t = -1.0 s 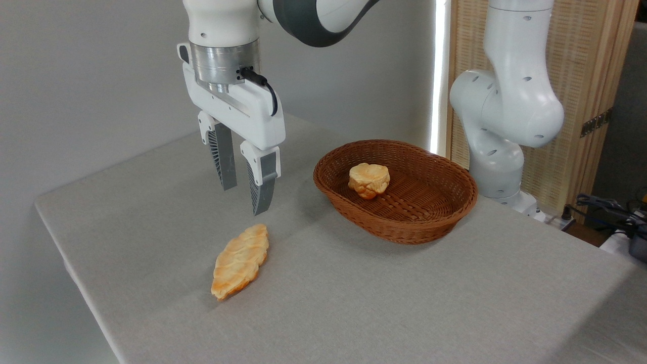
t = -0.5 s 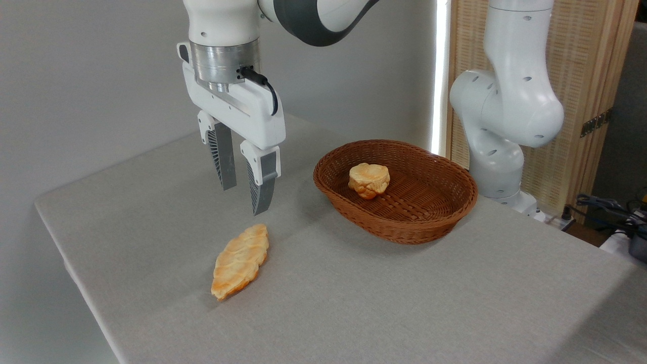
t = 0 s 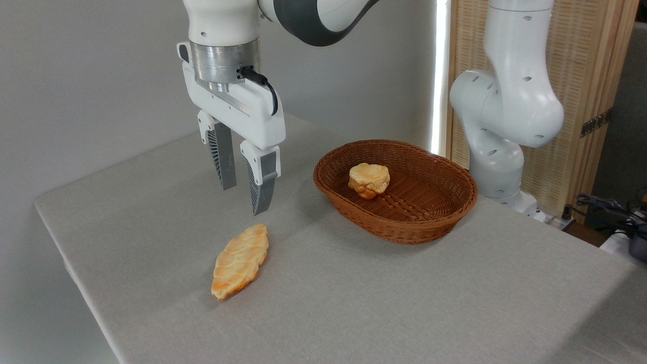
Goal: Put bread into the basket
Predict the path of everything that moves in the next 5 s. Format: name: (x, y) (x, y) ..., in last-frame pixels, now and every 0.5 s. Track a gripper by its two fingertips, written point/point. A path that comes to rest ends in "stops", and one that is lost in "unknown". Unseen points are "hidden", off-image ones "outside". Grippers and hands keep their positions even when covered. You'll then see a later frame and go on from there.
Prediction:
long golden bread: (241, 261) (241, 261) (241, 261) (241, 261) (241, 261) (242, 262) (243, 263) (245, 263) (245, 263) (249, 251) (265, 197)
robot gripper: (229, 188)/(261, 212) (229, 188)/(261, 212) (229, 189)/(261, 213) (226, 199)/(258, 225) (217, 231)/(249, 256) (218, 244)/(253, 265) (218, 256)/(257, 273) (222, 260)/(259, 276) (224, 261)/(257, 274) (232, 251)/(255, 259) (247, 196)/(271, 207)

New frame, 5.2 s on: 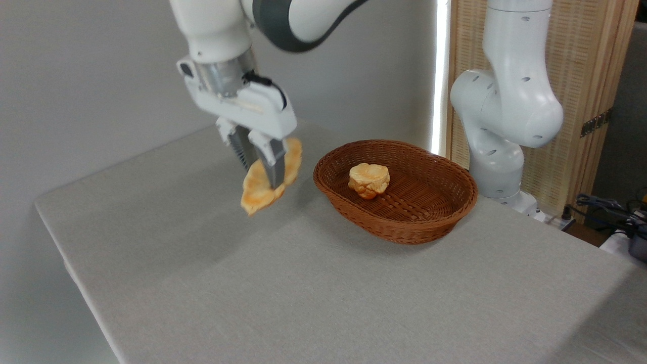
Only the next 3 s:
long golden bread: (271, 176) (307, 175) (344, 174) (380, 173) (383, 184) (385, 193) (385, 193)
robot gripper: (254, 174)/(277, 186) (291, 174)/(313, 187) (329, 173)/(348, 187) (366, 173)/(384, 188) (343, 166)/(365, 186) (312, 164)/(338, 188) (248, 178)/(279, 202)

